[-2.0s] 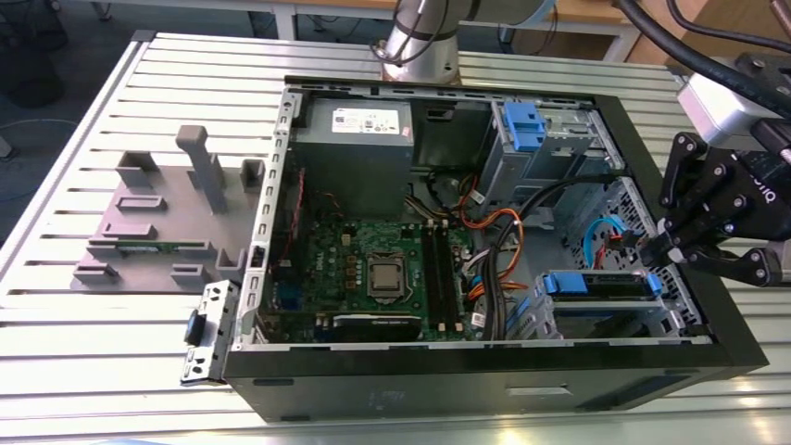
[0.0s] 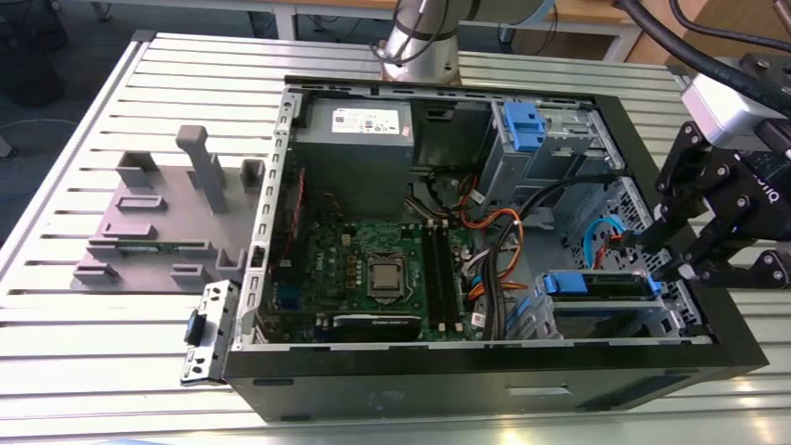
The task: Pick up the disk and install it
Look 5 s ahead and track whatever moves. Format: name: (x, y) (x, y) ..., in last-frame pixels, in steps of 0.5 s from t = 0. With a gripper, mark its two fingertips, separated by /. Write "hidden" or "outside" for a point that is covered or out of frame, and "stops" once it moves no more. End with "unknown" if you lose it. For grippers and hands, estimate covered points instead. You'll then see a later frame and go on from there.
gripper: (652, 241)/(667, 275) (657, 241)/(672, 275) (660, 241)/(675, 275) (662, 242)/(677, 275) (664, 242)/(680, 275) (666, 242)/(682, 275) (669, 242)/(685, 275) (672, 242)/(688, 275) (675, 242)/(691, 275) stops

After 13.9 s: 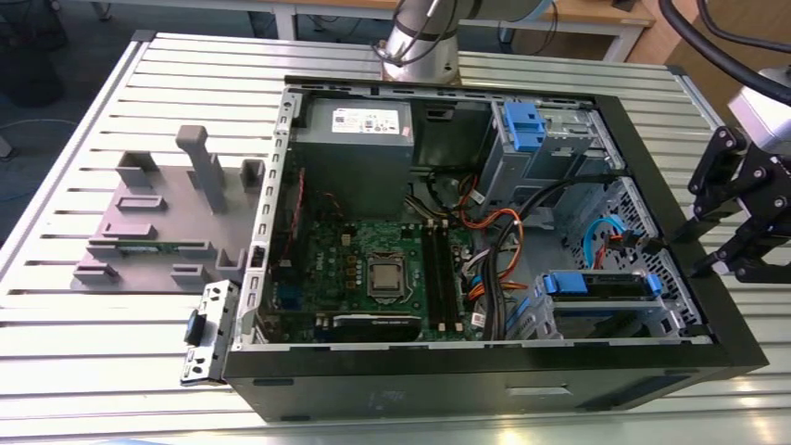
gripper: (682, 240)/(698, 272) (680, 240)/(695, 272) (678, 240)/(693, 272) (677, 240)/(692, 272) (672, 241)/(687, 272) (670, 241)/(686, 273) (668, 241)/(683, 273) (665, 243)/(679, 274) (664, 243)/(679, 274) (662, 239)/(676, 270) (658, 230)/(672, 260)

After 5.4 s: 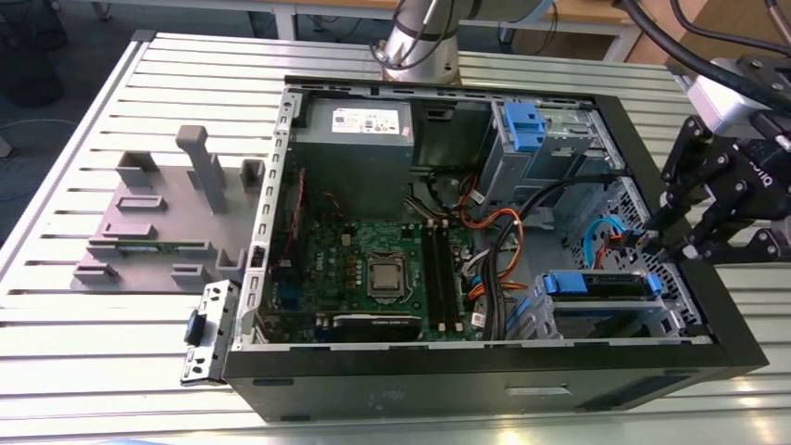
gripper: (657, 226)/(671, 256) (655, 222)/(669, 251) (652, 221)/(666, 250) (651, 224)/(665, 252) (650, 226)/(663, 254) (650, 226)/(663, 254) (652, 233)/(660, 248) stops

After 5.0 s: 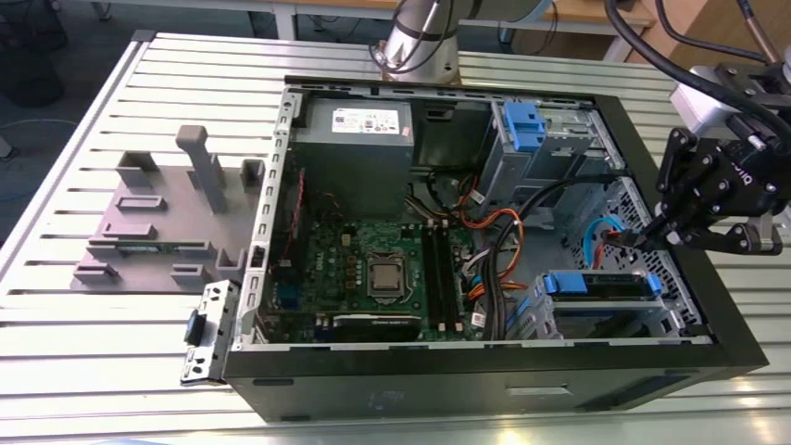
gripper: (653, 238)/(656, 244) (647, 238)/(650, 244) (644, 238)/(647, 244) (643, 238)/(645, 244) (639, 240)/(642, 246) (638, 242)/(641, 248) (639, 243)/(642, 249) (639, 244)/(642, 251) stops

